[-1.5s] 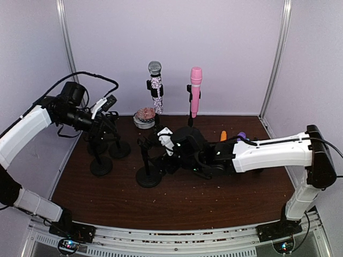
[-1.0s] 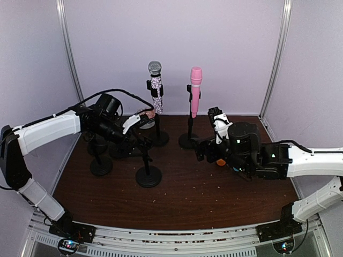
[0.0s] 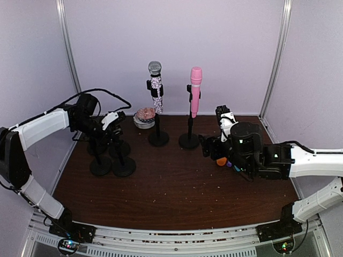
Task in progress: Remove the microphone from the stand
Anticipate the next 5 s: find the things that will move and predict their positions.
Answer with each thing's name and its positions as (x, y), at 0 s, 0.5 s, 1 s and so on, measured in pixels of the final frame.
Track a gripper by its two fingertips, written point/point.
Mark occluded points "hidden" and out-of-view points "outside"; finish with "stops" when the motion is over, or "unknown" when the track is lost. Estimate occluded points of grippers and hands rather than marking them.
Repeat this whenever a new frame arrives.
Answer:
pink microphone: (196, 90) (196, 90) (196, 90) (196, 90) (196, 92) (197, 98) (184, 115) (177, 121) stops
black microphone stand with wedge clip: (190, 125) (190, 125) (190, 125) (190, 125) (190, 126) (189, 135) (174, 152) (169, 156) stops
robot's left gripper: (119, 139)/(121, 144) (109, 134)/(115, 148) (99, 114)/(106, 130) (97, 117)/(104, 132) (98, 117)/(105, 131) (103, 116)/(109, 129) (130, 121)/(132, 136) (151, 107)/(146, 124) (165, 107)/(155, 126) (169, 115)/(162, 129) (171, 118)/(165, 129)
robot's right gripper: (200, 136)/(221, 131) (203, 123)/(228, 120) (186, 91)/(210, 89) (190, 91)/(205, 89) (193, 92)/(201, 91) (194, 101)/(201, 99) (178, 120)/(185, 117) (173, 127)/(189, 117) (168, 122)/(182, 113) (170, 123)/(179, 117) (171, 122)/(179, 117)

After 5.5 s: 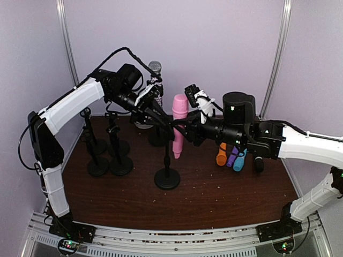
pink microphone: (179, 123) (211, 111) (233, 120) (243, 140) (250, 153) (250, 158) stops
black microphone stand with wedge clip: (167, 157) (167, 157) (167, 157) (167, 157) (167, 157) (167, 157) (167, 157) (167, 157) (167, 157) (167, 156) (166, 142)
black microphone with white band: (258, 156) (258, 156) (258, 156) (258, 156) (258, 156) (271, 156) (285, 159) (286, 159) (286, 159) hidden (286, 159)
robot's left gripper: (168, 122)/(166, 125) (169, 119)/(163, 130) (160, 111)/(151, 132) (145, 115)/(138, 137) (145, 117)/(140, 138) (145, 121)/(141, 141) (146, 121)/(143, 140) (140, 120)/(138, 137) (135, 118)/(133, 135) (132, 119)/(131, 137) (138, 141)/(138, 153)
robot's right gripper: (174, 123)/(181, 117) (209, 95)/(216, 92) (227, 122)/(235, 122) (247, 131)/(255, 132) (249, 143)/(257, 144) (244, 142)/(257, 144) (210, 134)/(227, 133) (175, 163)/(192, 154) (160, 166)/(174, 158) (163, 159)/(167, 157) (160, 143)/(165, 142)

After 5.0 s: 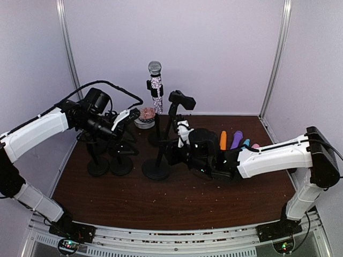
black microphone stand with wedge clip: (166, 142) (154, 130) (151, 123) (148, 128) (148, 128) (142, 121) (139, 112) (142, 112) (143, 113) stops
robot's left gripper: (138, 141)/(138, 153) (146, 146)/(145, 153) (147, 144)/(146, 148) (147, 144)/(145, 150) (146, 150)/(145, 152) (142, 142)/(140, 143) (142, 135)/(140, 136) (143, 134)/(142, 136) (142, 136)/(141, 138) (141, 136)/(140, 138) (140, 138)/(139, 141)
robot's right gripper: (160, 143)/(165, 142) (148, 128)/(153, 128) (143, 123)/(148, 122) (141, 129)/(146, 128) (141, 130)/(145, 129) (135, 116)/(137, 116) (138, 114)/(150, 115) (134, 109)/(145, 109) (135, 116)/(141, 116) (132, 112)/(141, 113) (134, 111)/(139, 112)

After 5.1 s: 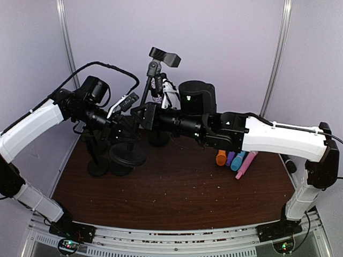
black microphone stand with wedge clip: (141, 116) (138, 114) (136, 111) (140, 105) (140, 105) (137, 104) (137, 107) (133, 115) (129, 123) (126, 130) (131, 136)
robot's left gripper: (140, 139)/(139, 141) (137, 138)/(134, 139) (134, 131)/(130, 132) (138, 126)/(138, 128) (138, 127)/(137, 129) (136, 126)/(135, 128) (135, 130)/(134, 132) (132, 135)/(129, 136) (128, 133)/(124, 135) (133, 134)/(132, 136) (133, 135)/(132, 137)
robot's right gripper: (133, 111)/(138, 112) (128, 107)/(129, 107) (126, 107)/(127, 110) (139, 103)/(152, 105) (134, 108)/(140, 108) (130, 104)/(137, 106) (131, 108)/(136, 109) (126, 108)/(128, 108) (122, 109)/(123, 111) (132, 107)/(146, 109) (125, 112)/(129, 112)

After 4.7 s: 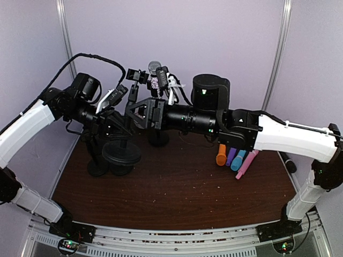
glittery microphone with silver head: (156, 86) (156, 86) (156, 86) (156, 86) (156, 86) (156, 86) (156, 86) (156, 86) (157, 85) (171, 93) (186, 107)
black microphone stand with wedge clip: (126, 130) (135, 140) (145, 150) stops
black microphone stand with round clamp: (157, 121) (157, 121) (157, 121) (157, 121) (157, 121) (157, 121) (157, 121) (157, 121) (158, 121) (168, 129) (179, 145)
robot's left gripper: (134, 134)/(132, 136) (136, 131)/(130, 141) (114, 120)/(114, 135) (110, 120)/(110, 134) (109, 119)/(110, 133) (107, 115)/(109, 129) (107, 113)/(109, 128) (107, 113)/(109, 127) (106, 113)/(108, 128) (109, 118)/(109, 131) (129, 126)/(126, 140)
robot's right gripper: (127, 109)/(140, 110) (127, 116)/(132, 116) (138, 143)/(143, 141) (141, 136)/(146, 134) (138, 144)/(152, 139) (149, 131)/(172, 123) (152, 86)/(175, 82) (150, 94)/(171, 88) (153, 91)/(163, 88) (168, 98)/(178, 94) (177, 122)/(188, 116)

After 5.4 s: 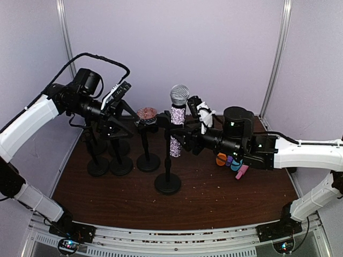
glittery microphone with silver head: (178, 118) (180, 126) (179, 125) (179, 127) (187, 129) (249, 100) (258, 149) (262, 162) (261, 167) stops
robot's left gripper: (139, 120)/(133, 136) (155, 118)/(146, 135) (167, 117)/(157, 134) (167, 123)/(160, 132) (168, 125)/(164, 130) (170, 123)/(167, 128) (166, 115)/(159, 134) (147, 108)/(145, 126) (136, 109)/(135, 126) (134, 110)/(133, 126) (131, 110)/(130, 125)
robot's right gripper: (172, 131)/(181, 125) (172, 125)/(188, 113) (172, 119)/(183, 111) (172, 120)/(180, 113) (182, 121)/(189, 114) (248, 87)/(256, 87) (257, 134)/(265, 137) (261, 149)/(269, 153) (257, 150)/(267, 156) (222, 140)/(238, 138) (176, 173)/(190, 162)

